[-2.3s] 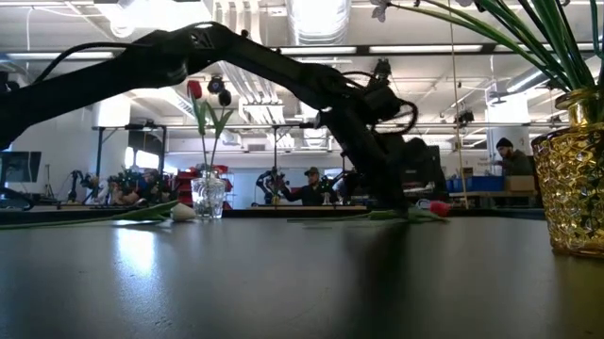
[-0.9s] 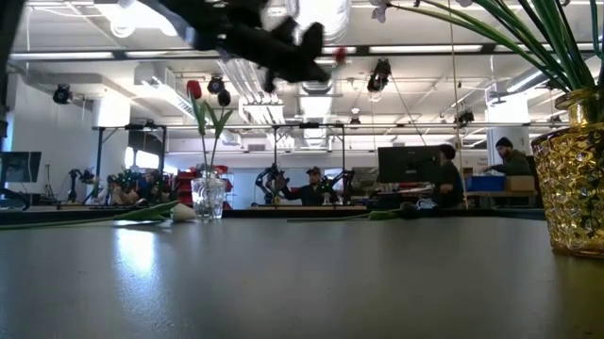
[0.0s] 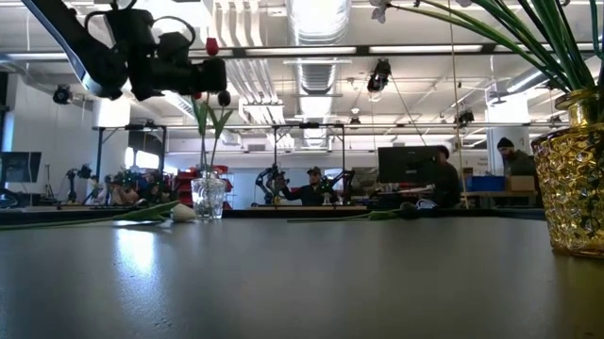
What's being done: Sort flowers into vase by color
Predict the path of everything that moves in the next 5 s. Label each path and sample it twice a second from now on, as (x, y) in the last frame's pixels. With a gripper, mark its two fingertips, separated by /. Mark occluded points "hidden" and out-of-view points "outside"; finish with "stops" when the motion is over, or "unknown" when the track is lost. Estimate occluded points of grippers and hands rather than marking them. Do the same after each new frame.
red tulip: (208, 100) (210, 111) (217, 123) (225, 131) stops
white tulip: (121, 216) (121, 216) (121, 216) (121, 216) (121, 216) (121, 216) (121, 216) (121, 216) (140, 198) hidden hidden
left gripper: (209, 73)/(213, 72) (211, 89)/(217, 87) (221, 101)/(226, 99) (221, 106)/(238, 103) (211, 90)/(226, 88) (192, 74)/(200, 66) (143, 153)/(160, 153) (131, 213)/(145, 210) (170, 185)/(177, 183) (267, 45)/(271, 42) outside

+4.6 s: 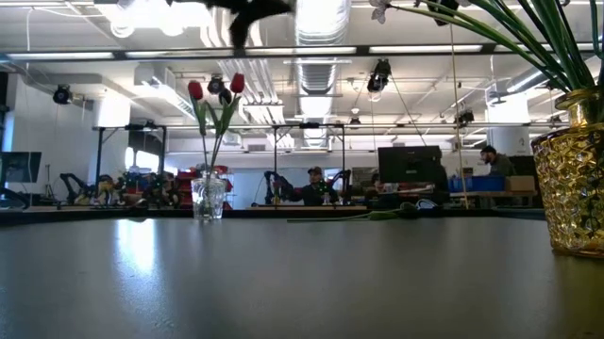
white tulip: hidden hidden (431, 2) hidden hidden (561, 4) (556, 11) (552, 20) (552, 24) (552, 30) (554, 38)

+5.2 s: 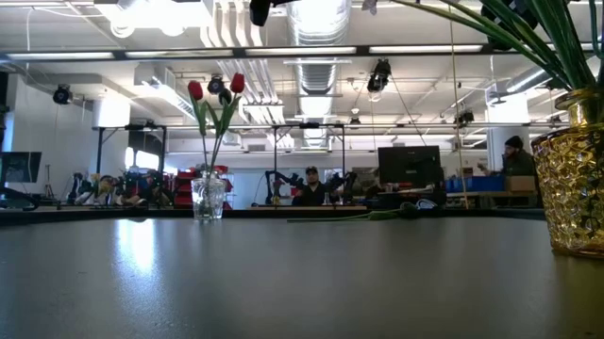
white tulip: (555, 41) (560, 47) stops
left gripper: outside outside (318, 3)/(323, 1) (344, 42)/(349, 40) (371, 105)/(376, 100) (361, 140)/(369, 130) (351, 174)/(362, 159) (346, 194)/(357, 180) (344, 192)/(352, 186) (325, 193)/(332, 188) (329, 180)/(335, 176)

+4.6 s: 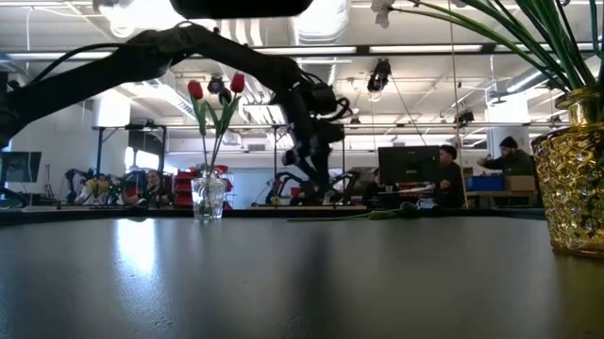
black tulip: (366, 215) (366, 215) (366, 215) (366, 215) (366, 215) (366, 215) (366, 215) (366, 215) (365, 215) (359, 210) (361, 183)
left gripper: (322, 193)/(328, 188) (331, 177)/(336, 173) (333, 157)/(337, 154) (311, 131)/(315, 128) (273, 115)/(277, 112) (251, 113)/(255, 110) (248, 115)/(252, 112) (247, 116)/(250, 114) (246, 117)/(250, 115) (245, 118)/(249, 115) (249, 107)/(253, 105)
right gripper: outside outside (415, 82)/(420, 85) (411, 125)/(417, 128) (401, 147)/(414, 152) (389, 177)/(407, 183) (383, 207)/(399, 213) (384, 210)/(400, 217) (385, 212)/(396, 217) (381, 208)/(386, 211) (380, 176)/(385, 179)

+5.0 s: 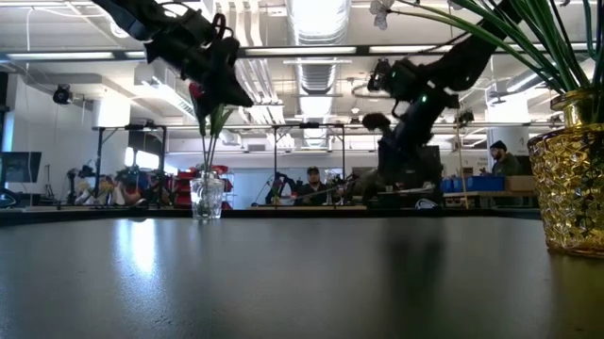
black tulip: (361, 183) (371, 106) (328, 57) (278, 58) (247, 80) (222, 99) (221, 102) (220, 111) (218, 115) (219, 120) (219, 124)
left gripper: (249, 107)/(253, 105) (248, 72)/(252, 70) (229, 43)/(232, 40) (210, 27)/(213, 24) (199, 17)/(202, 14) (190, 9)/(193, 7) stops
right gripper: (380, 176)/(385, 179) (380, 85)/(384, 87) (331, 26)/(335, 29) (280, 23)/(284, 27) (249, 43)/(253, 46) (223, 60)/(227, 63) (222, 63)/(226, 66) (220, 75)/(224, 78) (216, 76)/(220, 79) (213, 81)/(220, 87) (210, 85)/(221, 95)

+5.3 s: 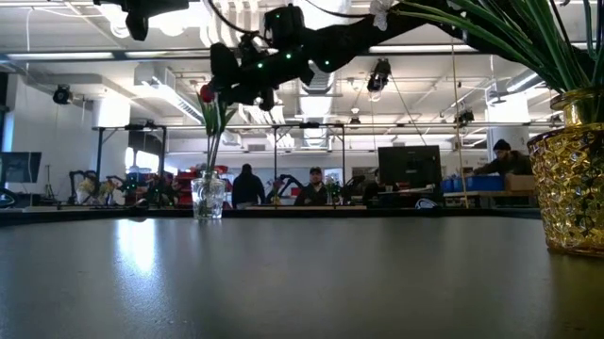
left gripper: (186, 8)/(190, 6) (185, 8)/(189, 5) (188, 7)/(192, 5) (209, 9)/(213, 6) (239, 26)/(243, 21) (239, 52)/(243, 47) (216, 69)/(219, 65) (183, 98)/(186, 93) (165, 110)/(168, 106) (167, 129)/(170, 124) (168, 139)/(171, 135)
right gripper: (208, 88)/(221, 100) (213, 70)/(231, 82) (224, 46)/(239, 58) (258, 20)/(268, 30) (312, 35)/(316, 38) (381, 50)/(383, 54) (427, 88)/(429, 92) (456, 103)/(458, 107) (459, 100)/(461, 105) (455, 121)/(457, 125) (455, 121)/(457, 125)

